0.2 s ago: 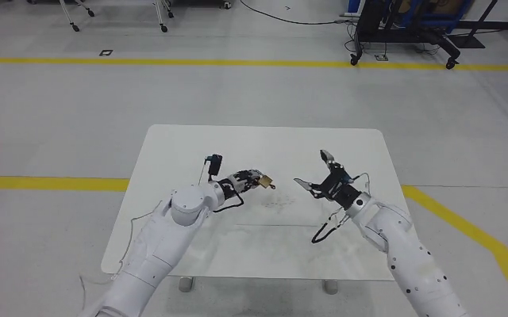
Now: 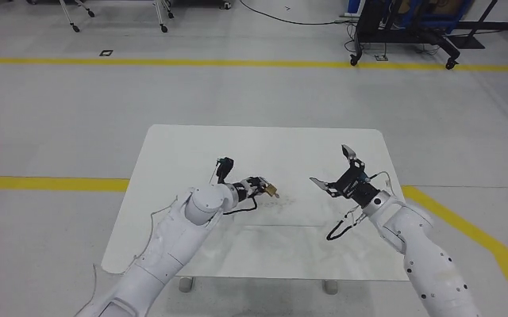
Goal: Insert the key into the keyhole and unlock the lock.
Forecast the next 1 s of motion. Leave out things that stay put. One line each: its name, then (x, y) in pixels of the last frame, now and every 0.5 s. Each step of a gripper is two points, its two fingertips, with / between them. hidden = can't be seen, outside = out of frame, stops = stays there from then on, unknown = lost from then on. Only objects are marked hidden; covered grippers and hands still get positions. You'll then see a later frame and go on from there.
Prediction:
robot's left gripper: (266, 181)/(266, 181) (264, 188)/(272, 183) (247, 179)/(265, 158)

